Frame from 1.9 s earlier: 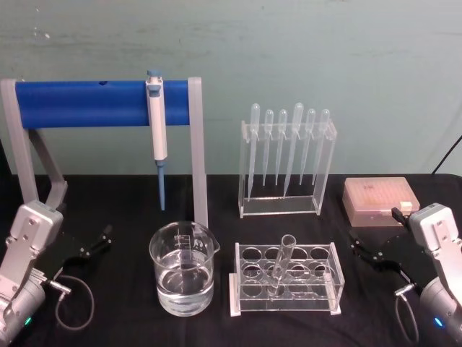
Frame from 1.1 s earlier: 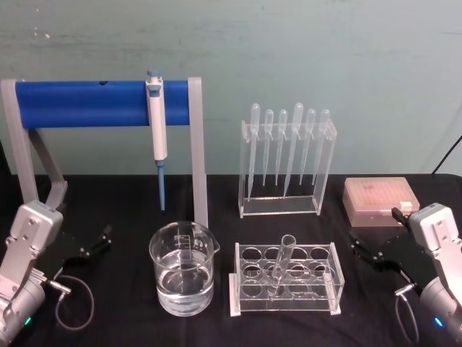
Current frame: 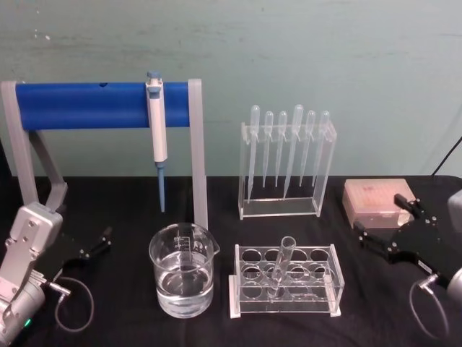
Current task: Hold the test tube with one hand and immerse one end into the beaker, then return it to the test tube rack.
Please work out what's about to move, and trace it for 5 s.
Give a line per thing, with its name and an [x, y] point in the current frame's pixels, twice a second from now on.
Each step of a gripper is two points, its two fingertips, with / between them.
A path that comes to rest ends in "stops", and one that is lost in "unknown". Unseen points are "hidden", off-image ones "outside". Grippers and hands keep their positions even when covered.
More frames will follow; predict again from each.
clear glass test tube: [281, 266] [281, 266] [281, 266] [281, 266] [281, 266] [281, 266] [281, 266] [282, 265] [282, 252] [283, 232] [267, 215]
robot's right gripper: [357, 227]/[395, 200] [344, 264]/[370, 224] [322, 287]/[339, 238] [294, 291]/[307, 240] [271, 283]/[283, 233] [270, 280]/[282, 234] [273, 268]/[279, 243] [276, 261]/[279, 250] [277, 254]/[280, 242] [279, 226]/[283, 215] [273, 203]/[277, 191]

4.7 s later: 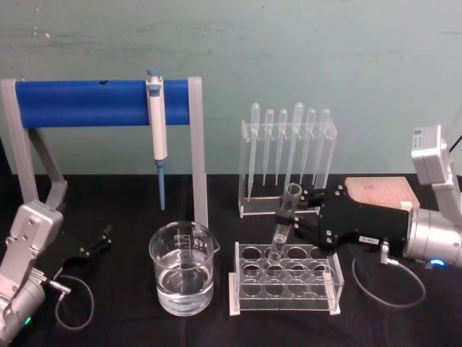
clear glass test tube: [284, 223] [257, 210] [229, 198] [202, 185] [190, 214] [188, 232] [189, 240] [188, 245] [189, 247] stops
robot's right gripper: [279, 215]/[282, 204] [268, 192]/[271, 181] [235, 165]/[238, 154] [193, 174]/[197, 163] [182, 202]/[185, 190] [181, 224]/[184, 214] [185, 231]/[188, 221] [182, 236]/[186, 226] [184, 240]/[187, 229] stops

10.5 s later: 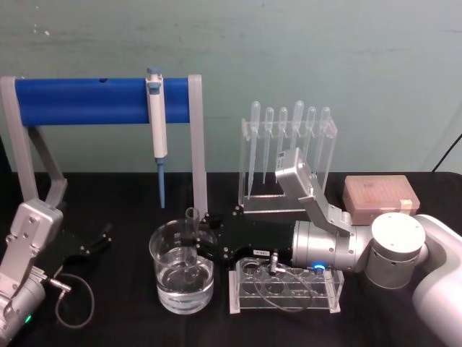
clear glass test tube: [191, 249] [191, 249] [191, 249] [191, 249] [191, 249] [190, 246] [188, 230] [194, 211] [216, 195] [247, 199] [287, 217]
robot's right gripper: [184, 240]/[187, 230] [184, 240]/[187, 230] [184, 240]/[187, 230] [184, 240]/[187, 230] [184, 240]/[187, 230] [183, 240]/[187, 230] [180, 224]/[183, 212] [189, 198]/[192, 186] [212, 178]/[215, 165] [247, 190]/[250, 177] [285, 207]/[289, 195]

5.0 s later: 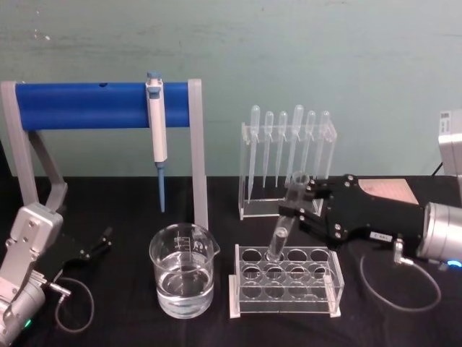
clear glass test tube: [287, 217] [294, 228] [292, 235] [289, 240] [286, 249] [285, 254] [284, 259] [282, 264] stops
robot's right gripper: [285, 207]/[289, 195] [290, 218]/[294, 207] [288, 227]/[292, 216] [285, 233]/[289, 223] [282, 242]/[286, 231] [278, 248]/[282, 238] [279, 252]/[282, 242] [279, 252]/[283, 242] [274, 260]/[284, 234] [269, 267]/[285, 222] [268, 238]/[288, 188]

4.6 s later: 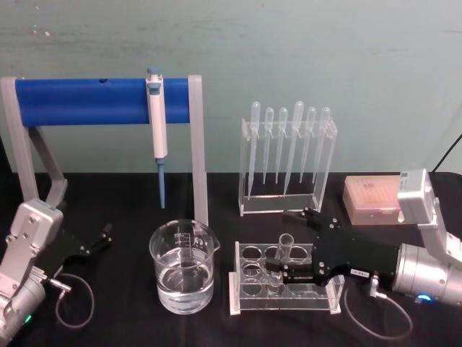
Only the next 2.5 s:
robot's right gripper: [268, 264]/[284, 218] [278, 222]/[302, 174] [337, 207]/[377, 185] [326, 216]/[366, 198] [329, 218]/[368, 199] [329, 218]/[369, 200]

